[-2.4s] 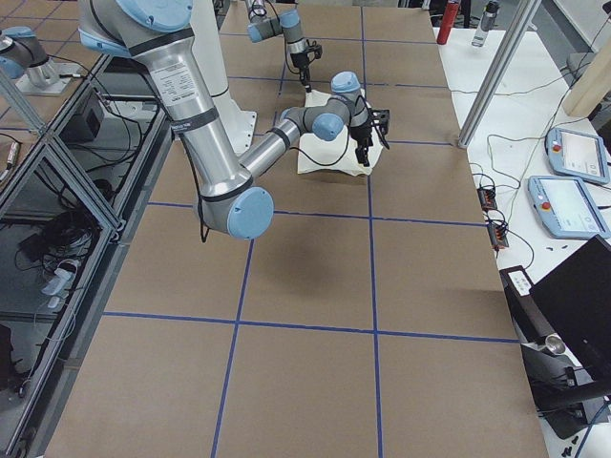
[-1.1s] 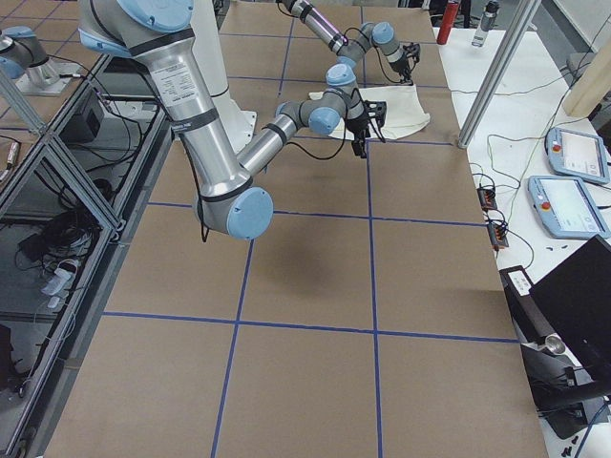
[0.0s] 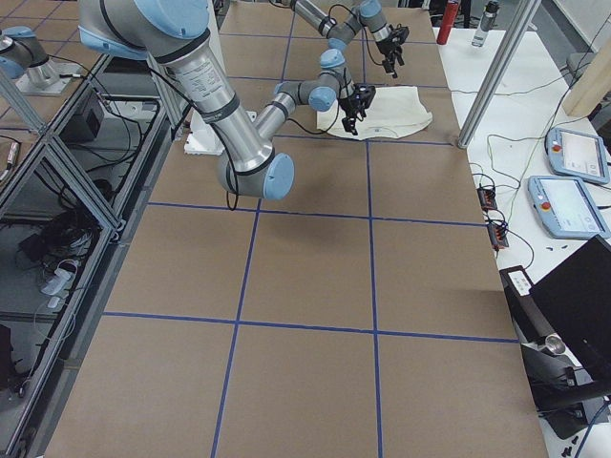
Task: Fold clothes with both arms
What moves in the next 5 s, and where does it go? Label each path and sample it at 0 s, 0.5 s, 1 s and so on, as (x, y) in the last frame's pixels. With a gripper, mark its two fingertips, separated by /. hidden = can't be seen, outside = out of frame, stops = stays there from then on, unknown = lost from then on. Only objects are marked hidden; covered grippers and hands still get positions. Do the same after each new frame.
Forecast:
cream shirt: (372, 113) (372, 113) (372, 113) (372, 113) (372, 113) (372, 113) (366, 120) (358, 131) (352, 137) stops
robot's left gripper: (401, 66)/(395, 78) (399, 64)/(392, 76) (398, 64)/(391, 76) (397, 64)/(391, 75) (397, 64)/(391, 75) (397, 64)/(391, 75) (397, 64)/(390, 76) (395, 66)/(388, 76) (391, 67)/(385, 77) (364, 59)/(359, 65) (355, 52)/(350, 58)
robot's right gripper: (364, 118)/(356, 134) (363, 121)/(358, 133) (359, 126)/(355, 135) (355, 131)/(352, 138) (354, 134)/(351, 141) (353, 136)/(352, 139) (351, 138)/(351, 139) (331, 157)/(331, 158) (325, 154)/(322, 161) (313, 137)/(311, 154) (301, 131)/(303, 148)

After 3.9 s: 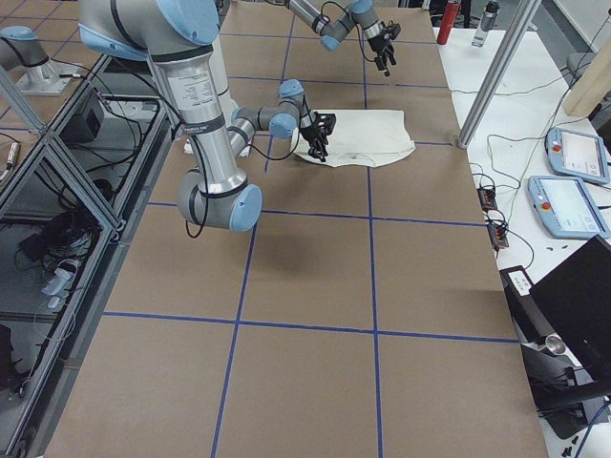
robot's left gripper: (392, 67)/(386, 77) (367, 61)/(362, 67) (356, 52)/(350, 58) (355, 51)/(350, 57) (355, 51)/(350, 58) (355, 51)/(350, 58) (355, 51)/(350, 58) (355, 52)/(350, 58) (355, 52)/(350, 58) (346, 58)/(343, 62) (319, 80)/(322, 81)
robot's right gripper: (325, 155)/(323, 161) (315, 139)/(313, 155) (301, 131)/(303, 148) (301, 135)/(305, 146) (299, 143)/(304, 152) (299, 145)/(301, 150) (301, 147)/(301, 148) (299, 158)/(299, 158) (296, 152)/(297, 159) (297, 129)/(298, 149) (306, 127)/(304, 148)

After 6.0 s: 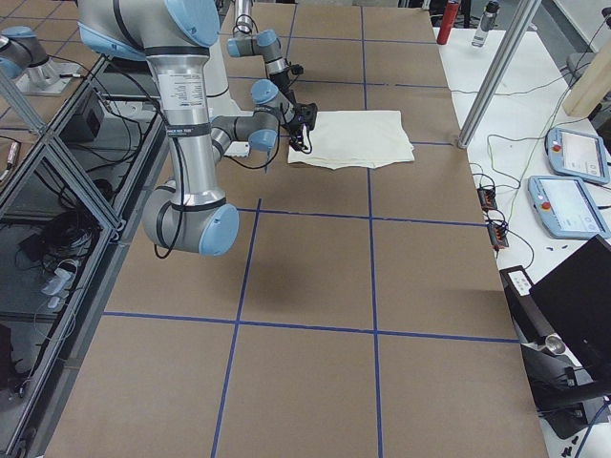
cream shirt: (349, 138) (349, 138) (349, 138) (349, 138) (349, 138) (349, 138) (349, 138) (349, 138) (349, 138) (344, 136) (335, 132)
robot's left gripper: (289, 114)/(294, 115) (288, 115)/(294, 117) (289, 117)/(293, 118) (291, 117)/(291, 117) (291, 116)/(291, 116) (291, 116)/(291, 116) (291, 116)/(291, 116) (291, 116)/(291, 116) (291, 116)/(291, 116) (290, 112)/(290, 113) (281, 85)/(282, 85)
robot's right gripper: (310, 127)/(307, 149) (310, 128)/(307, 149) (311, 128)/(307, 150) (312, 132)/(306, 152) (312, 139)/(302, 155) (301, 141)/(290, 155) (300, 144)/(289, 157) (301, 146)/(290, 157) (297, 151)/(296, 151) (299, 140)/(299, 141) (290, 119)/(289, 119)

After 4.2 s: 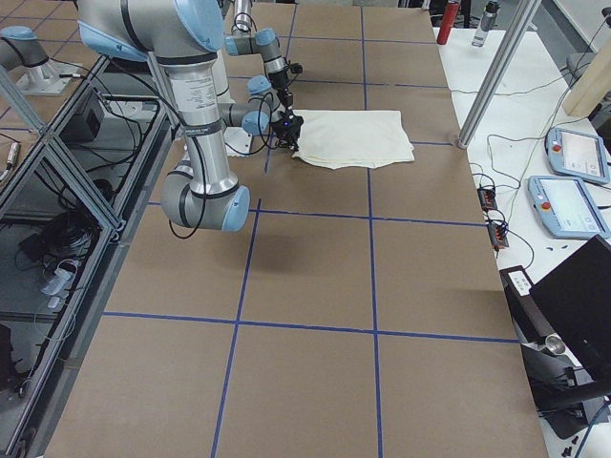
cream shirt: (349, 138) (340, 135) (331, 131) (326, 128) (330, 130) (335, 131) (339, 132) stops
robot's left gripper: (291, 116)/(291, 116) (288, 103)/(288, 103) (278, 76)/(278, 76) (278, 75)/(278, 75) (294, 77)/(294, 77) (319, 80)/(319, 80) (335, 83)/(335, 83) (344, 97)/(344, 97) (345, 102)/(346, 102) stops
robot's right gripper: (298, 149)/(297, 149) (298, 131)/(297, 132) (284, 114)/(283, 115) (286, 119)/(286, 120) (302, 122)/(301, 123) (325, 125)/(325, 125) (346, 132)/(346, 133) (352, 138)/(352, 138) (355, 141)/(355, 142) stops

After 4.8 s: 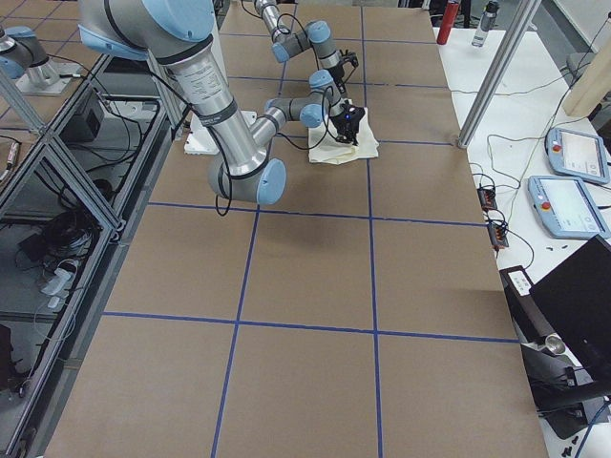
robot's left gripper: (347, 104)/(347, 105) (349, 97)/(349, 103) (352, 89)/(351, 98) (351, 89)/(351, 98) (351, 89)/(350, 98) (347, 93)/(346, 101) (331, 104)/(331, 109) (325, 110)/(325, 111) (325, 110)/(325, 110) (322, 104)/(322, 104) (321, 101)/(321, 101)
robot's right gripper: (356, 146)/(356, 146) (359, 135)/(353, 144) (347, 129)/(341, 145) (346, 137)/(342, 152) (366, 150)/(361, 164) (382, 142)/(376, 157) stops

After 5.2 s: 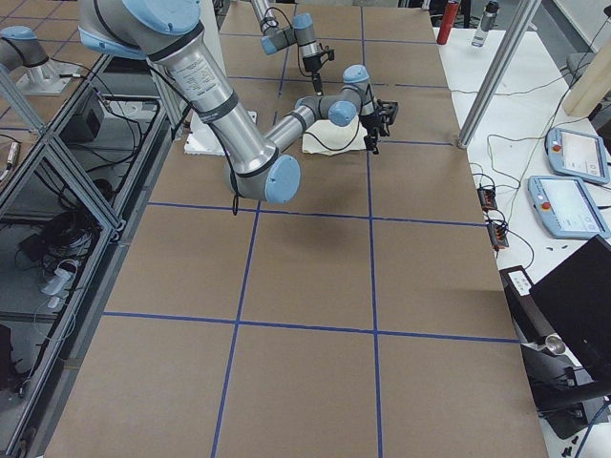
robot's left gripper: (322, 99)/(321, 101) (324, 100)/(324, 104) (324, 105)/(325, 110) (323, 105)/(324, 110) (324, 102)/(325, 107) (337, 103)/(338, 108) (342, 104)/(343, 111) (344, 102)/(344, 110) (352, 95)/(350, 103) (350, 84)/(347, 93) (341, 56)/(336, 66)
robot's right gripper: (383, 137)/(376, 154) (382, 138)/(376, 154) (382, 138)/(376, 155) (382, 138)/(376, 155) (382, 139)/(376, 155) (382, 139)/(376, 155) (382, 139)/(376, 155) (382, 139)/(376, 155) (381, 139)/(375, 155) (380, 145)/(377, 162) (368, 158)/(370, 177)

